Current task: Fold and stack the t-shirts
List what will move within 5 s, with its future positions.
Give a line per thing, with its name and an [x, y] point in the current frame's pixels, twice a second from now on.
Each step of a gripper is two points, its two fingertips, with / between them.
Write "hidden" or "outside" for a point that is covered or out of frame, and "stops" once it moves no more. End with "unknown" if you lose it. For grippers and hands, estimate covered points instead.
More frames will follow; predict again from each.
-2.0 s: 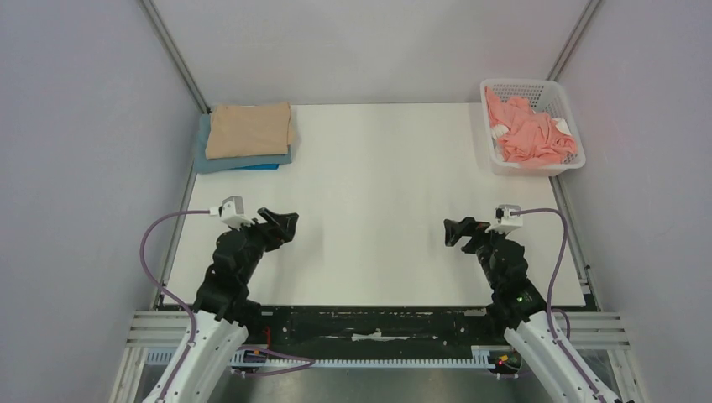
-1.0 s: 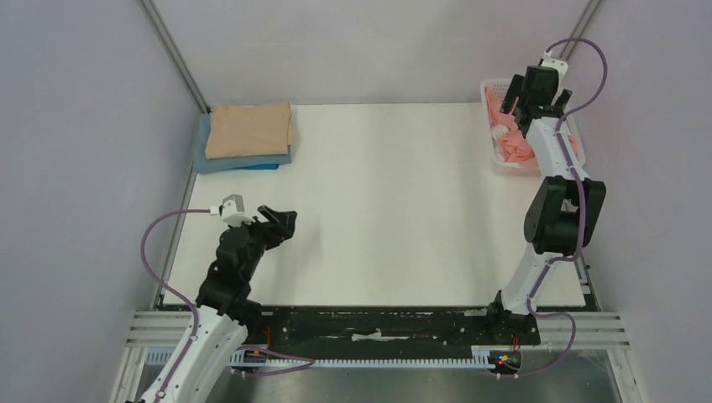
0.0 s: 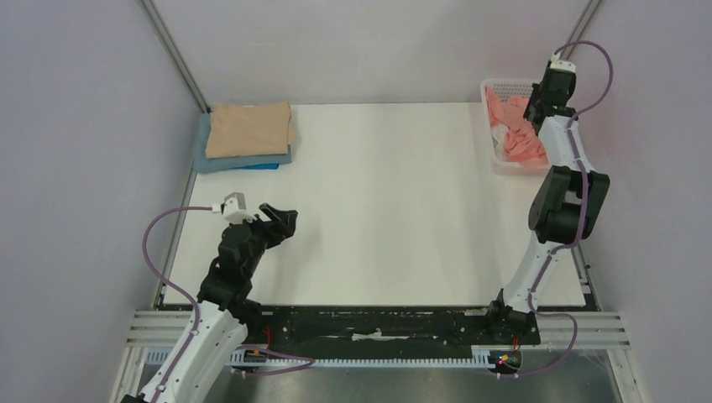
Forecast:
salmon pink t-shirt: [527, 130] [524, 96] [437, 121] [410, 190] [405, 191] [398, 195] [391, 199] [384, 200] [381, 200] [377, 198] [375, 150]
robot's left gripper: [274, 221]/[294, 211] [275, 221]/[295, 212] [275, 225]/[295, 215] [285, 227]/[305, 217] [312, 205]/[331, 194] [340, 190]/[349, 186] [329, 210]/[329, 210] [297, 213]/[297, 213] [297, 218]/[297, 218] [291, 212]/[291, 212] [248, 104]/[248, 104]
robot's right gripper: [539, 112]/[539, 112] [531, 13]/[532, 13] [436, 35]/[437, 35] [417, 187]/[418, 187] [425, 197]/[451, 195] [446, 209]/[476, 208] [439, 218]/[467, 215] [426, 237]/[445, 235] [412, 236]/[429, 235] [418, 205]/[418, 205] [466, 107]/[466, 107]

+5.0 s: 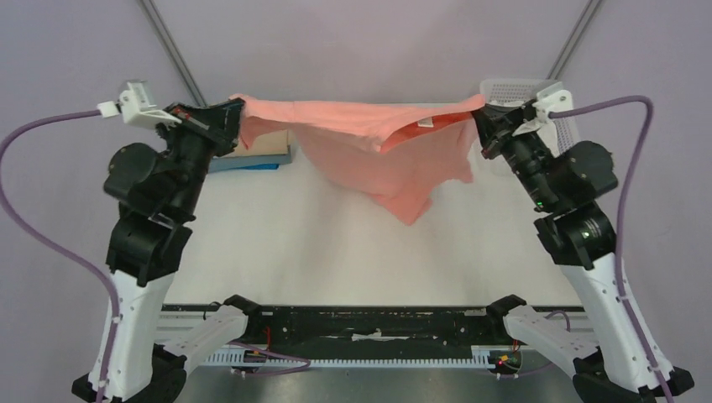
salmon pink t-shirt: [375, 146] [348, 159] [366, 111] [379, 78] [384, 172] [385, 199] [385, 200] [385, 200] [385, 206] stops
robot's left gripper: [239, 98]/[239, 98] [189, 70]/[189, 70] [253, 25]/[253, 25] [241, 50]/[241, 50] [293, 238]/[293, 238] [281, 244]/[284, 241] [287, 219]/[303, 206] [331, 219]/[349, 209] [330, 234]/[348, 225] [331, 209]/[352, 202] [347, 173]/[369, 168]
robot's right gripper: [475, 101]/[475, 101] [504, 64]/[505, 63] [449, 16]/[449, 16] [483, 34]/[484, 34] [426, 235]/[426, 235] [428, 272]/[432, 270] [428, 241]/[454, 234] [447, 223]/[475, 233] [470, 233]/[497, 249] [454, 224]/[479, 231] [432, 232]/[460, 239]

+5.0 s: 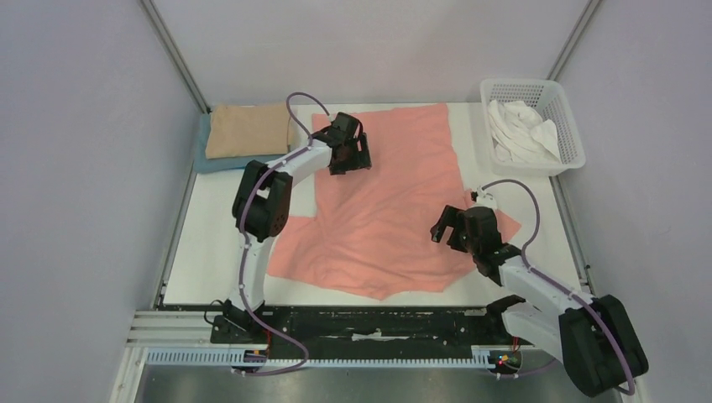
salmon pink t-shirt: [386, 208] [384, 217] [374, 218] [379, 212] [385, 205] [391, 197] [391, 200] stops
robot's left gripper: [346, 173]/[369, 168] [351, 235]/[372, 230] [377, 251]/[401, 249] [317, 218]/[342, 209] [315, 205]/[337, 192] [315, 196]/[335, 182] [304, 217]/[326, 204] [282, 231]/[304, 216] [278, 284]/[295, 267] [287, 280]/[288, 280] [288, 276]/[288, 276]
robot's right gripper: [433, 229]/[460, 237] [418, 186]/[446, 192] [377, 151]/[403, 149] [399, 188]/[427, 184] [410, 197]/[438, 196] [438, 179]/[466, 184] [439, 180]/[467, 185] [458, 188]/[487, 195] [456, 203]/[485, 212] [455, 205]/[483, 213] [444, 219]/[473, 225]

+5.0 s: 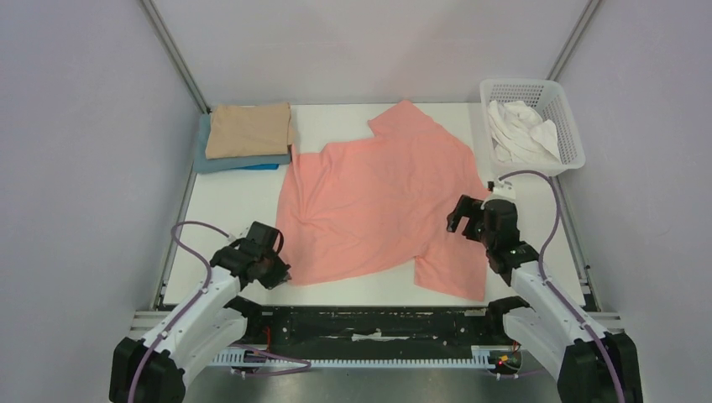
robot's left gripper: [288, 277]/[288, 277] [289, 273]/[289, 273] [290, 272]/[290, 272] [287, 270]/[287, 270] [285, 272]/[285, 272] [282, 271]/[282, 271] [290, 258]/[290, 258] [287, 233]/[287, 233] [281, 223]/[281, 223] [278, 218]/[281, 214] [270, 201]/[282, 181]
robot's right gripper: [447, 217]/[477, 223] [443, 264]/[475, 263] [450, 282]/[470, 281] [456, 295]/[457, 295] [457, 307]/[458, 307] [457, 289]/[457, 289] [447, 256]/[448, 256] [445, 220]/[446, 220] [452, 201]/[453, 201] [450, 191]/[451, 192] [431, 161]/[461, 163]

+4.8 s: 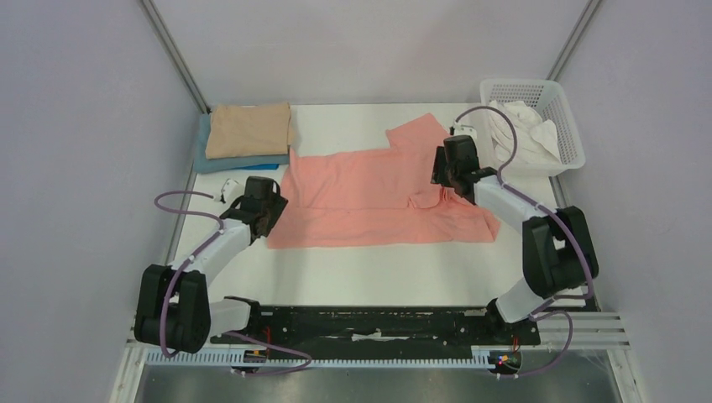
salmon pink t-shirt: [387, 193] [387, 193] [387, 193] [387, 193] [387, 193] [391, 204] [390, 222] [386, 228] stops
robot's left gripper: [270, 221]/[281, 202] [292, 204]/[307, 186] [301, 232]/[317, 216] [298, 231]/[314, 214] [300, 214]/[318, 198] [311, 223]/[330, 208] [306, 256]/[326, 242] [298, 253]/[318, 237] [279, 197]/[298, 182] [279, 184]/[292, 176] [277, 183]/[287, 177]
robot's right gripper: [438, 174]/[454, 176] [421, 197]/[450, 197] [409, 202]/[436, 201] [408, 153]/[436, 150] [413, 186]/[443, 180] [428, 223]/[459, 221] [435, 250]/[464, 253] [435, 255]/[463, 261] [433, 222]/[463, 225] stops

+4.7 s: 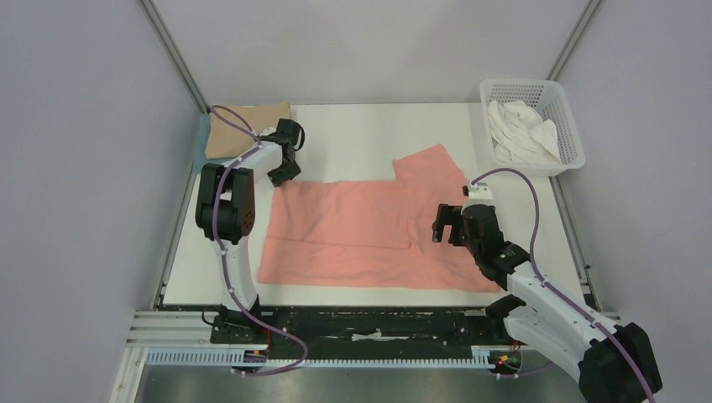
robot's left gripper: [278, 184]/[289, 178] [280, 180]/[283, 178] [279, 181]/[279, 181] [277, 183]/[277, 183] [278, 183]/[278, 183] [277, 182]/[277, 182] [277, 180]/[277, 180] [278, 180]/[278, 180] [277, 181]/[277, 181] [275, 178]/[275, 178] [280, 175]/[280, 175]
robot's right gripper: [434, 224]/[465, 225] [435, 224]/[467, 225] [434, 210]/[466, 211] [437, 192]/[470, 195] [419, 153]/[452, 159] [440, 209]/[471, 217] [420, 144]/[452, 151] [421, 142]/[444, 145] [434, 149]/[443, 150] [454, 147]/[454, 147] [451, 150]/[452, 150]

